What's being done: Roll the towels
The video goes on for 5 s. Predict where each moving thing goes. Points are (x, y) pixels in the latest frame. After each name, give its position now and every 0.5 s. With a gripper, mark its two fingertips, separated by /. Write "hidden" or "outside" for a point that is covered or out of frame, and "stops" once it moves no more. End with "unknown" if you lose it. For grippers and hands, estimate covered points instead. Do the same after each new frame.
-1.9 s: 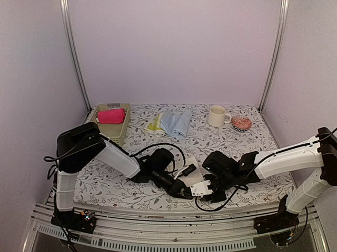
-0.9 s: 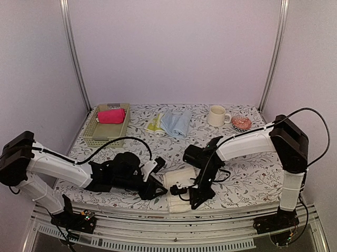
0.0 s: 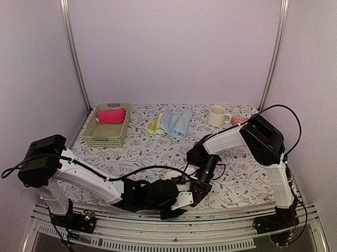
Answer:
robot's left gripper: (184, 201)/(186, 211) (185, 206)/(185, 209) (185, 204)/(185, 206) (185, 201)/(186, 202) (185, 201)/(186, 201) (171, 195)/(174, 199) (165, 202)/(168, 212) (182, 197)/(183, 207) (186, 198)/(186, 200) (187, 199)/(187, 201) (189, 197)/(189, 199)
robot's right gripper: (193, 206)/(192, 206) (192, 206)/(192, 206) (201, 193)/(199, 190) (209, 197)/(207, 188) (195, 205)/(192, 195) (191, 203)/(190, 201) (191, 200)/(190, 199) (191, 201)/(191, 200) (195, 199)/(194, 197) (194, 190)/(194, 188) (201, 161)/(200, 156)

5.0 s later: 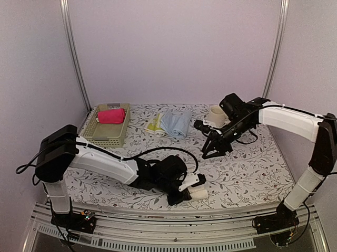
cream towel: (191, 188) (192, 184) (190, 184) (183, 187) (184, 188) (184, 188) (185, 189) (192, 191) (191, 190) (188, 191) (183, 193)
robot's left gripper: (189, 197)/(189, 198) (191, 192)/(191, 192) (189, 191)/(190, 192) (163, 188)/(166, 196) (176, 189)/(178, 201) (181, 191)/(183, 201) (185, 198)/(185, 202) (189, 197)/(190, 201) (188, 196)/(189, 198) (187, 196)/(189, 197) (166, 177)/(170, 185)
robot's right gripper: (203, 159)/(202, 153) (208, 195)/(205, 185) (196, 193)/(196, 190) (191, 196)/(190, 194) (190, 196)/(189, 196) (190, 197)/(189, 196) (199, 190)/(196, 185) (219, 176)/(218, 168) (210, 199)/(207, 186) (198, 198)/(196, 192) (191, 200)/(189, 196)

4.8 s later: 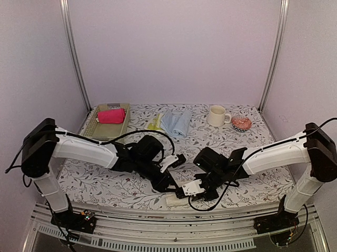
cream towel: (184, 194) (181, 192) (181, 193) (183, 194) (184, 193) (185, 193) hidden hidden hidden hidden (196, 193)
robot's left gripper: (175, 184)/(178, 190) (158, 188)/(162, 198) (181, 195)/(184, 207) (183, 194)/(183, 203) (185, 196)/(185, 201) (186, 197)/(186, 201) (187, 198)/(187, 202) (188, 198)/(188, 202) (195, 198)/(196, 203) (198, 196)/(199, 199) (197, 191)/(198, 194)
robot's right gripper: (193, 200)/(191, 196) (189, 198)/(188, 195) (189, 198)/(188, 197) (190, 200)/(189, 198) (197, 195)/(195, 191) (200, 196)/(200, 194) (199, 192)/(199, 189) (200, 190)/(200, 188) (198, 188)/(198, 187) (210, 164)/(209, 158) (214, 190)/(211, 177)

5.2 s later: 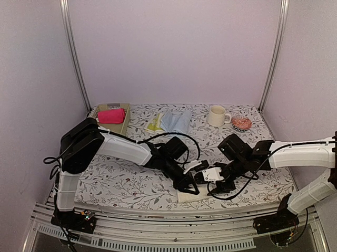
cream towel: (196, 193) (193, 192) (191, 191) (190, 190) (190, 188) (188, 184) (187, 179) (183, 176) (181, 172) (182, 167) (182, 168)
robot's left gripper: (196, 191)/(197, 193) (191, 188)/(194, 194) (164, 176)/(170, 186) (180, 188)/(183, 201) (188, 189)/(188, 199) (190, 187)/(190, 189) (184, 168)/(184, 170) (174, 166)/(175, 168) (179, 153)/(181, 159) (163, 142)/(170, 151) (146, 164)/(153, 171)
robot's right gripper: (208, 195)/(204, 181) (201, 196)/(200, 190) (199, 193)/(198, 189) (196, 189)/(195, 187) (196, 189)/(196, 188) (198, 187)/(197, 185) (213, 163)/(210, 158) (218, 168)/(217, 164) (212, 179)/(211, 172) (198, 190)/(196, 179) (188, 189)/(188, 181)

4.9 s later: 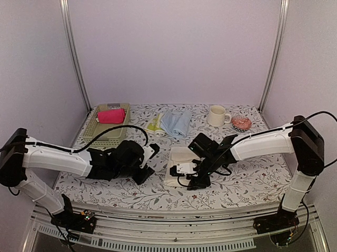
cream towel: (182, 167) (184, 173) (188, 181) (189, 181) (190, 182) (190, 183) (191, 182) (191, 180) (188, 178) (187, 179) (185, 185)
robot's left gripper: (146, 165)/(153, 172) (151, 170)/(157, 178) (175, 194)/(177, 203) (186, 199)/(187, 205) (190, 201)/(190, 201) (189, 204)/(189, 205) (194, 193)/(194, 193) (191, 191)/(191, 191) (189, 190)/(189, 190) (172, 175)/(175, 178) (158, 180)/(162, 188)
robot's right gripper: (188, 190)/(187, 180) (190, 188)/(189, 186) (199, 200)/(199, 200) (199, 200)/(199, 200) (203, 190)/(201, 189) (193, 165)/(195, 161) (216, 158)/(216, 148) (213, 192)/(209, 179) (201, 197)/(198, 187) (196, 198)/(195, 196) (196, 196)/(196, 196)

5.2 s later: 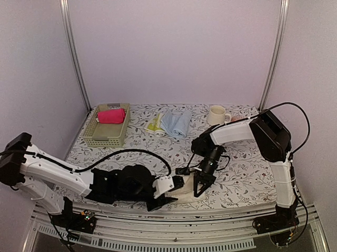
cream towel: (185, 187) (182, 186) (181, 187) (177, 181) (179, 182) (178, 183) (177, 184) (175, 189) (175, 186) (178, 183) (180, 181)
robot's left gripper: (174, 189)/(177, 200) (186, 193)/(187, 201) (185, 199)/(186, 201) (179, 193)/(179, 195) (182, 190)/(183, 191) (182, 190)/(182, 191) (171, 179)/(174, 184) (163, 194)/(166, 204) (172, 190)/(174, 202) (178, 191)/(178, 194) (184, 187)/(185, 188)
robot's right gripper: (196, 197)/(196, 196) (195, 195)/(194, 195) (184, 185)/(184, 183) (191, 159)/(190, 154) (208, 188)/(205, 177) (192, 197)/(189, 184) (189, 195)/(188, 192) (185, 196)/(185, 195) (184, 195)/(184, 194) (194, 193)/(191, 189) (211, 192)/(208, 184)

